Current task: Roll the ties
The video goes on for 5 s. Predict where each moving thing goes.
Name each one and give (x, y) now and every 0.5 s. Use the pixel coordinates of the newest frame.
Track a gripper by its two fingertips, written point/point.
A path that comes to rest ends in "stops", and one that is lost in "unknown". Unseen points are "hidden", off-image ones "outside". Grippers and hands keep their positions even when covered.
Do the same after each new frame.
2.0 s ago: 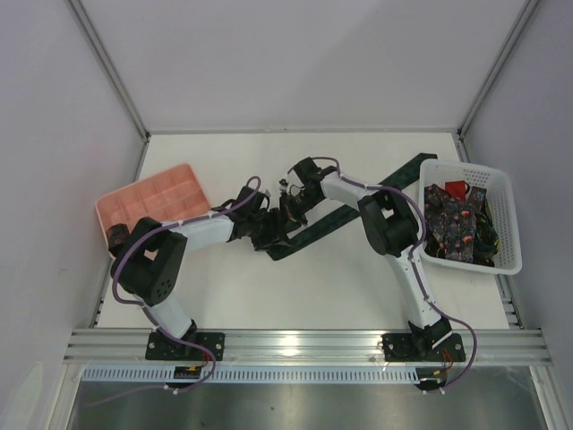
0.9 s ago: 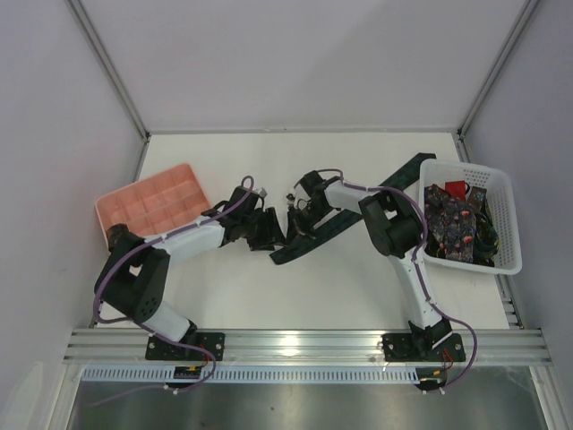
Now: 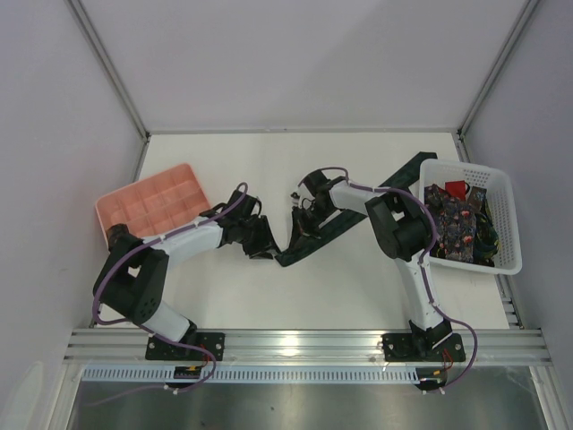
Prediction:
dark green tie: (355, 212) (355, 211) (355, 211) (356, 211) (353, 214) (347, 219) stops
robot's left gripper: (273, 256)/(280, 253) (273, 272)/(285, 262) (280, 264)/(290, 253) (288, 262)/(290, 260) (278, 263)/(278, 263) (266, 266)/(266, 266) (262, 267)/(262, 267) (261, 267)/(261, 267) (265, 261)/(266, 260) stops
robot's right gripper: (290, 252)/(290, 252) (292, 252)/(292, 252) (292, 252)/(292, 252) (293, 251)/(293, 251) (286, 255)/(286, 255) (280, 259)/(280, 259) (277, 257)/(277, 257) (274, 261)/(274, 261) stops

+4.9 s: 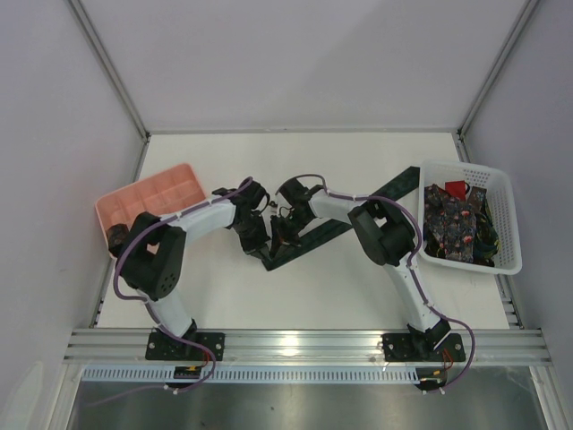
robot's left gripper: (269, 259)/(269, 259) (271, 254)/(271, 254) (271, 255)/(271, 255) (275, 254)/(275, 254) (275, 255)/(280, 253) (272, 252)/(291, 246) (280, 244)/(298, 238) (282, 244)/(301, 238) (275, 228)/(295, 223) (238, 219)/(256, 212) (236, 232)/(253, 224)
robot's right gripper: (271, 261)/(271, 261) (269, 261)/(269, 261) (277, 255)/(277, 255) (294, 247)/(294, 247) (294, 248)/(294, 248) (294, 247)/(294, 247) (295, 247)/(295, 247) (295, 246)/(295, 246) (294, 239)/(297, 240) (277, 233)/(290, 235) (271, 242)/(286, 242)

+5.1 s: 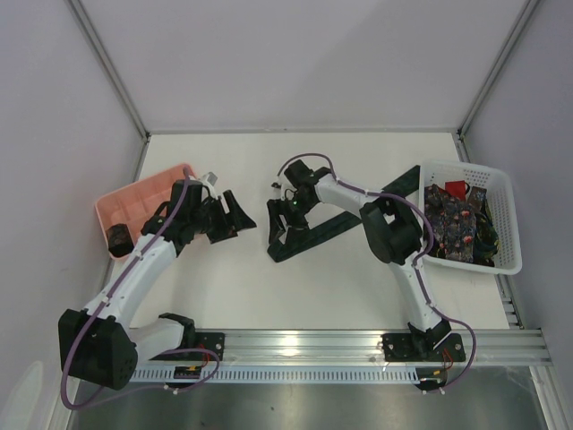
dark green tie: (345, 219) (345, 219) (345, 219) (347, 219) (349, 219) (353, 217) (356, 214) stops
robot's left gripper: (237, 233)/(254, 224) (237, 233)/(254, 225) (236, 235)/(252, 226) (239, 237)/(255, 227) (243, 243)/(258, 233) (256, 250)/(265, 244) (279, 250)/(284, 247) (279, 248)/(285, 244) (277, 258)/(287, 249) (286, 259)/(295, 247) (291, 256)/(300, 244)
robot's right gripper: (271, 244)/(286, 244) (271, 247)/(283, 248) (273, 249)/(278, 249) (281, 249)/(281, 249) (294, 257)/(294, 257) (289, 249)/(300, 252) (301, 232)/(312, 233) (297, 237)/(297, 237) (301, 241)/(301, 241) stops

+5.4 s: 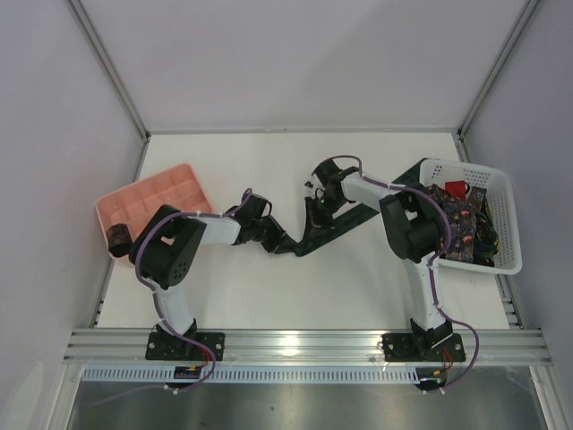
dark green tie: (358, 212) (349, 220) (340, 227) (339, 228) (339, 228) (339, 228) (338, 228) (337, 227) (338, 226) stops
robot's left gripper: (298, 249)/(299, 247) (280, 258)/(280, 258) (262, 265)/(262, 265) (260, 267)/(260, 267) (260, 266)/(260, 266) (259, 264)/(259, 264) (258, 262)/(258, 262) (259, 256)/(259, 256) (265, 251)/(266, 250) (272, 248)/(273, 247) (272, 249)/(286, 240)
robot's right gripper: (305, 241)/(305, 241) (298, 248)/(298, 248) (284, 259)/(284, 259) (277, 259)/(277, 259) (274, 263)/(274, 263) (272, 261)/(272, 261) (271, 260)/(271, 260) (264, 260)/(264, 260) (268, 258)/(268, 258) (286, 242)/(286, 242) (293, 243)/(293, 243)

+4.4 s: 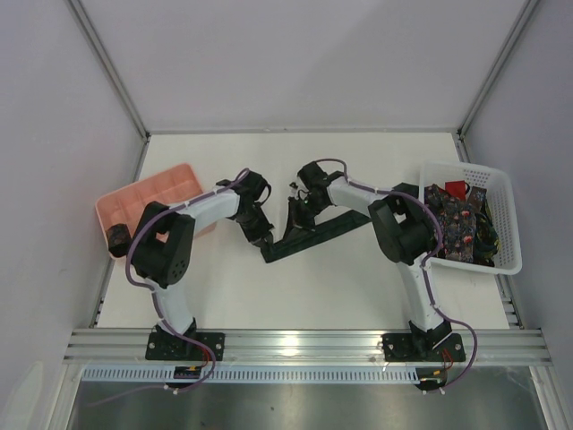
robot's left gripper: (272, 249)/(272, 249) (272, 249)/(284, 242) (271, 238)/(293, 227) (253, 223)/(276, 215) (240, 222)/(263, 214) (241, 215)/(267, 214) (243, 206)/(268, 209) (264, 220)/(287, 234) (270, 223)/(290, 241) (274, 224)/(291, 243) (275, 233)/(290, 253)
robot's right gripper: (284, 242)/(284, 242) (292, 243)/(292, 243) (298, 241)/(298, 241) (294, 234)/(294, 234) (277, 233)/(277, 233) (288, 238)/(288, 238) (273, 241)/(273, 241) (290, 241)/(290, 241) (288, 240)/(288, 240) (299, 216)/(299, 216) (327, 213)/(327, 213)

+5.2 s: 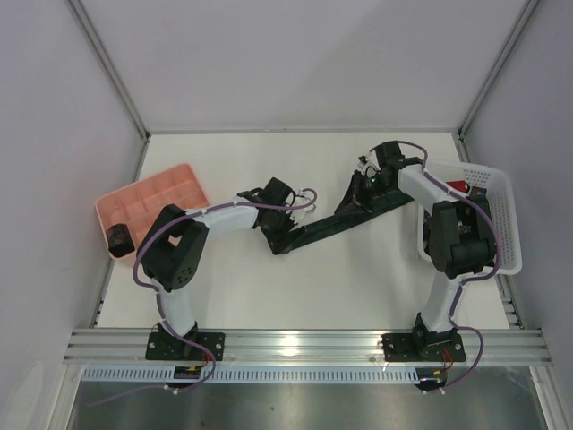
robot's left gripper: (275, 233)/(289, 251) (279, 238)/(286, 247) (281, 240)/(290, 253) (273, 229)/(290, 248) (249, 213)/(273, 214) (248, 250)/(264, 237) (255, 254)/(269, 240) (271, 250)/(284, 237) (278, 239)/(282, 235) (271, 242)/(274, 241) (279, 239)/(284, 236)
robot's right gripper: (336, 213)/(336, 213) (338, 210)/(338, 210) (334, 213)/(334, 213) (331, 214)/(331, 214) (295, 229)/(295, 229) (285, 236)/(285, 236) (289, 237)/(289, 237) (292, 238)/(292, 238) (291, 238)/(291, 238) (282, 244)/(282, 244) (283, 244)/(283, 244)

